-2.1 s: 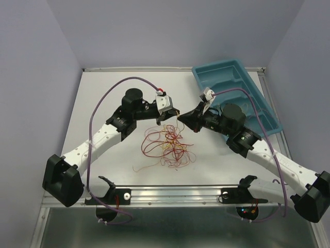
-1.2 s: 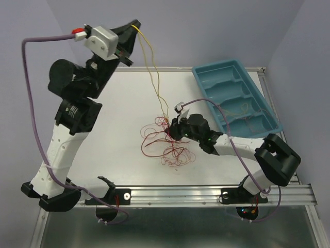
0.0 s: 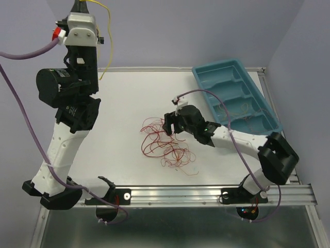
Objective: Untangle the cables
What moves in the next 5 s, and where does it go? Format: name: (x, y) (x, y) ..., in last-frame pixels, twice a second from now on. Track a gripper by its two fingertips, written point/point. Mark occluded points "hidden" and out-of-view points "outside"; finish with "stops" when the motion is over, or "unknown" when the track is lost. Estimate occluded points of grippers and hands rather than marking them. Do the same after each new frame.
yellow cable: (105, 34) (145, 82) (164, 109) (167, 114) (169, 115) (170, 103) (177, 101) (184, 88) (194, 85) (203, 88) (220, 88)
robot's left gripper: outside (137, 47)/(137, 47) (165, 79)/(165, 79) (172, 89)/(172, 89) (165, 80)/(165, 80) (159, 78)/(159, 78) (168, 85)/(171, 88) (157, 80)/(165, 86) (157, 79)/(166, 86) (145, 69)/(156, 76) (148, 75)/(157, 83)
robot's right gripper: (162, 127)/(174, 121) (169, 126)/(180, 115) (163, 130)/(173, 117) (157, 131)/(164, 119) (160, 122)/(160, 122) (168, 113)/(168, 113) (175, 91)/(175, 91) (186, 71)/(186, 71) (193, 70)/(193, 70) (200, 70)/(200, 70) (229, 64)/(229, 64)

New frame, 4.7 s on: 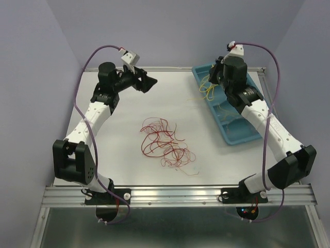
yellow cable: (207, 90) (230, 86) (237, 92) (233, 104) (232, 111) (232, 111) (232, 111) (233, 110) (233, 110) (236, 109) (238, 108)
robot's left gripper: (147, 72)/(157, 80) (148, 76)/(157, 84) (148, 77)/(157, 85) (149, 80)/(159, 87) (150, 80)/(159, 88) (151, 81)/(160, 90) (152, 81)/(161, 90) (153, 81)/(162, 90) (152, 93)/(160, 104) (164, 109)/(170, 121) (174, 125)/(179, 133)
robot's right gripper: (211, 69)/(211, 69) (242, 62)/(242, 62) (247, 76)/(247, 76) (241, 93)/(241, 93) (246, 107)/(246, 107) (251, 110)/(251, 110) (251, 108)/(251, 108) (250, 96)/(254, 105) (208, 97)/(219, 102) (186, 114)/(197, 114) (207, 103)/(219, 106)

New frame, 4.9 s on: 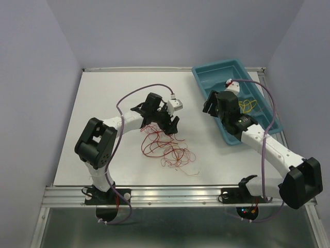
kinked red cable: (161, 134) (169, 116) (161, 91) (127, 59) (116, 53) (130, 57) (131, 56) (127, 56) (119, 60) (109, 65) (110, 77)
thin pink cable: (160, 134) (165, 126) (157, 108) (131, 85) (127, 86) (136, 89) (138, 89) (140, 89) (158, 98) (180, 113) (193, 127)
robot's left gripper: (172, 123)/(178, 132) (178, 126)/(178, 126) (162, 59)/(162, 59) (108, 3)/(108, 3) (92, 1)/(92, 1) (114, 19)/(114, 19) (118, 23)/(118, 23) (111, 10)/(111, 10) (90, 25)/(90, 25) (85, 27)/(85, 27) (105, 50)/(105, 50)
robot's right gripper: (205, 103)/(216, 106) (203, 104)/(213, 106) (182, 113)/(192, 110) (160, 132)/(161, 132) (161, 128)/(161, 127) (155, 128)/(163, 118) (137, 126)/(143, 115) (143, 130)/(143, 130) (206, 110)/(206, 110) (222, 110)/(222, 110) (198, 100)/(198, 100)

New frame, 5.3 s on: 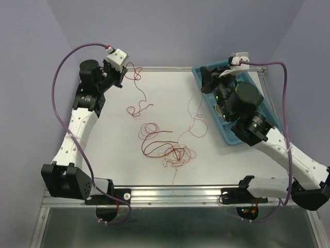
kinked red cable: (138, 91) (144, 102) (149, 108) (154, 113) stops
thin pink cable: (196, 117) (206, 96) (202, 91) (196, 89) (192, 86) (188, 87) (187, 87) (183, 87) (169, 90) (165, 90) (167, 94)
robot's left gripper: (127, 69)/(127, 69) (140, 89)/(140, 90) (140, 86)/(151, 98) (162, 57)/(170, 74) (191, 68)/(194, 86) (196, 61)/(202, 75) (199, 75)/(199, 75) (182, 66)/(182, 66) (169, 68)/(169, 68) (162, 63)/(162, 63) (169, 73)/(169, 73)
robot's right gripper: (201, 65)/(201, 65) (218, 15)/(218, 15) outside (198, 10)/(198, 10) (188, 15)/(188, 15) (183, 22)/(183, 22) (196, 23)/(196, 23) (225, 58)/(225, 58) (185, 93)/(190, 92) (179, 107)/(193, 99) (172, 116)/(183, 107)

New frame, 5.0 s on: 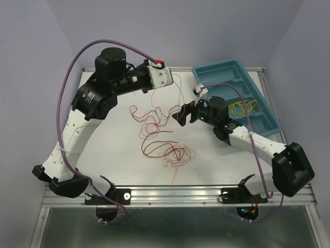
thin pink cable: (168, 95) (168, 93) (168, 92) (169, 91) (170, 91) (169, 93) (170, 94) (171, 96) (175, 98) (178, 100) (181, 102)
robot's left gripper: (168, 72)/(168, 72) (168, 67)/(168, 67) (170, 65)/(170, 65) (173, 64)/(173, 64) (173, 64)/(173, 64) (173, 65)/(173, 65) (173, 74)/(173, 74) (173, 75)/(173, 75) (177, 80)/(177, 80) (179, 82)/(179, 82) (184, 86)/(184, 86)
robot's right gripper: (171, 116)/(183, 107) (163, 123)/(170, 114) (160, 128)/(162, 118) (160, 121)/(166, 110) (163, 120)/(169, 108) (161, 118)/(161, 118) (170, 118)/(170, 118) (179, 113)/(179, 113) (182, 112)/(183, 111) (183, 110)/(186, 108) (184, 109)/(185, 107)

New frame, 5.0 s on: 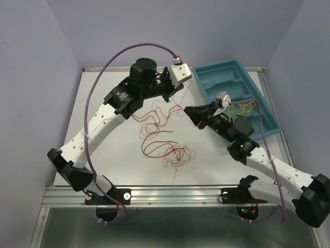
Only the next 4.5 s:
thin pink cable: (181, 102) (189, 99) (197, 89) (209, 78) (221, 76) (224, 78) (223, 83) (220, 92) stops
robot's left gripper: (184, 87)/(184, 87) (190, 89)/(190, 89) (205, 73)/(205, 73) (215, 73)/(215, 73) (223, 72)/(223, 72) (230, 65)/(230, 65) (226, 68)/(226, 68) (217, 86)/(218, 87) (213, 86)/(217, 92) (210, 80)/(214, 87)
robot's right gripper: (184, 108)/(185, 107) (191, 97)/(191, 97) (207, 81)/(207, 81) (220, 76)/(220, 76) (230, 75)/(230, 75) (235, 71)/(235, 71) (235, 76)/(235, 76) (233, 83)/(233, 83) (233, 78)/(233, 78) (229, 85)/(229, 85)

